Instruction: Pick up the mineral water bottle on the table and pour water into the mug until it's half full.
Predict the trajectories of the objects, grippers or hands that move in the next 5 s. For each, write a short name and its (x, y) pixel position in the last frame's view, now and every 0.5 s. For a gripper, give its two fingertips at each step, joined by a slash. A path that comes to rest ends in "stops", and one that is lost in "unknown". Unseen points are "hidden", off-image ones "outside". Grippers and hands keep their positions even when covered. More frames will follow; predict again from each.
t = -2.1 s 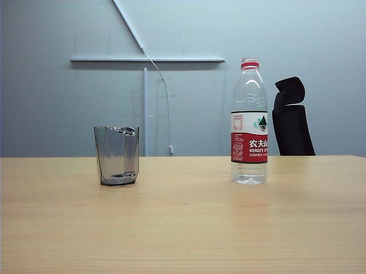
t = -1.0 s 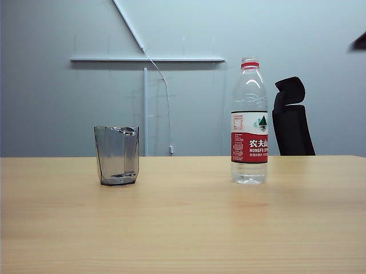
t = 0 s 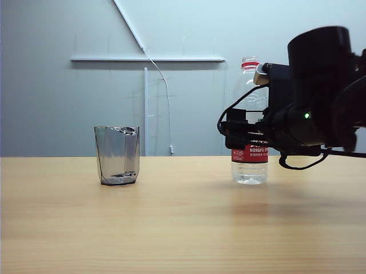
clear water bottle with red label: (249, 122) (249, 122) (249, 122) (242, 118) (202, 93) (183, 102) (173, 117) (179, 119) (182, 116) (186, 116) (187, 116)
robot's right gripper: (235, 139)/(277, 142) (230, 139)/(270, 143) (227, 139)/(264, 143) (227, 135)/(251, 135) (194, 113)/(212, 105) (185, 129)/(197, 115) (182, 140)/(189, 122) (190, 137)/(193, 117) (194, 131)/(195, 109) (199, 130)/(199, 109) (201, 130)/(199, 108)

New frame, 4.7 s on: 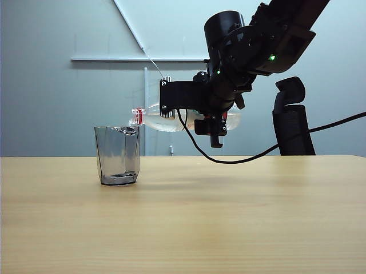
clear water bottle with red label: (187, 116) (188, 116) (188, 116) (188, 116) (188, 116) (187, 116) (185, 114) (186, 106) (189, 83) (194, 66) (202, 77)
robot's right gripper: (199, 130)/(199, 109) (201, 129)/(199, 108) (202, 128)/(199, 106) (202, 128)/(199, 106) (202, 128)/(199, 106) (202, 128)/(199, 106) (198, 128)/(196, 106) (197, 127)/(198, 105) (195, 101)/(205, 83) (180, 71)/(200, 70) (193, 94)/(214, 99)

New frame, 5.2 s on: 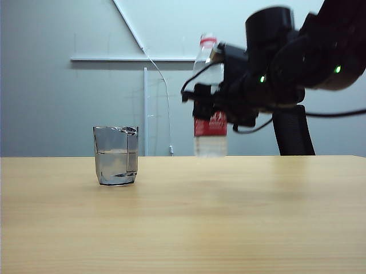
clear water bottle with red label: (210, 98) (208, 113) (209, 121) stops
robot's right gripper: (194, 116)/(216, 120) (193, 135)/(215, 138) (194, 139)/(216, 142) (193, 148)/(231, 152) (203, 140)/(241, 146) (248, 117)/(263, 123) (293, 78)/(294, 78) (297, 75)/(298, 75) (297, 75)/(298, 75) (357, 83)/(357, 83) outside

